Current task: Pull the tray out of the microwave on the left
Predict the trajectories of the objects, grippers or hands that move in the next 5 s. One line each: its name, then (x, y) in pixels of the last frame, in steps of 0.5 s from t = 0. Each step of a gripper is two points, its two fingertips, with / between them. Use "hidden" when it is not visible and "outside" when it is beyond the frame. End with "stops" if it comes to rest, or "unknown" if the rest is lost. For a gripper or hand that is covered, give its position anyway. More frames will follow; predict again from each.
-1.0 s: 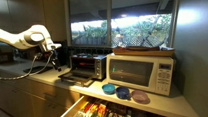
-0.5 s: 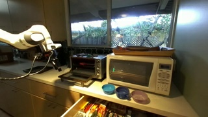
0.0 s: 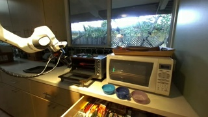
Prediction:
gripper: (71, 66)/(66, 65) (77, 68)/(71, 67) (79, 64)/(73, 63) (83, 65)/(77, 64) (83, 66)/(76, 65) (83, 66)/(77, 64) (84, 66)/(77, 64) (85, 66)/(79, 65) (87, 64)/(81, 63) stops

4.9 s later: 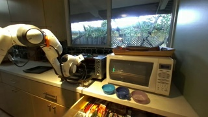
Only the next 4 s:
dark oven tray: (85, 66) (85, 66) (84, 67) (82, 68) (80, 70) (79, 71) stops
gripper: (88, 65)/(81, 64) (87, 66)/(81, 64) (85, 67)/(79, 65) (82, 69)/(76, 67) (80, 70)/(75, 68) (79, 72)/(73, 69) (77, 72)/(71, 69) (78, 69)/(71, 67) (76, 63)/(69, 61)

